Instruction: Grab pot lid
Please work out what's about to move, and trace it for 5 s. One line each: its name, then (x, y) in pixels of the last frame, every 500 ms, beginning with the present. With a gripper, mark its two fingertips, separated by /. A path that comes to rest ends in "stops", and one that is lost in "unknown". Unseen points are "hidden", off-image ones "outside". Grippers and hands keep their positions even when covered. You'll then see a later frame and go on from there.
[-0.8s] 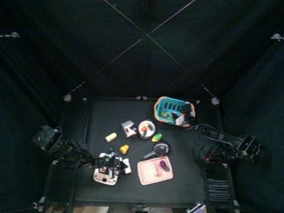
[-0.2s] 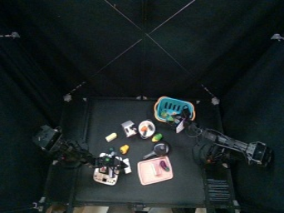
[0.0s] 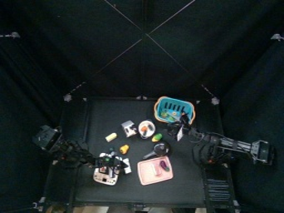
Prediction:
robot's left gripper: (128, 164)/(127, 169) (128, 164)/(127, 169) (128, 164)/(127, 169) (128, 164)/(127, 169) (128, 162)/(127, 171) (122, 156)/(121, 166) (113, 150)/(112, 159) (112, 148)/(111, 157) stops
robot's right gripper: (165, 130)/(169, 125) (163, 148)/(166, 142) (161, 159)/(164, 152) (159, 163)/(162, 156) (155, 162)/(158, 155) (143, 163)/(147, 156) (139, 162)/(143, 155) (140, 152)/(144, 146) (150, 148)/(154, 143) (148, 149)/(152, 145) (148, 148)/(152, 145)

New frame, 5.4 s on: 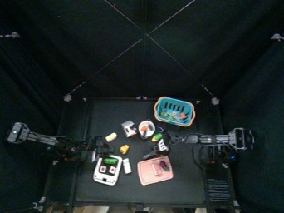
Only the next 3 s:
robot's right gripper: (148, 148)/(152, 145) (149, 150)/(153, 146) (153, 148)/(159, 144) (156, 152)/(162, 147) (158, 150)/(165, 145) stops

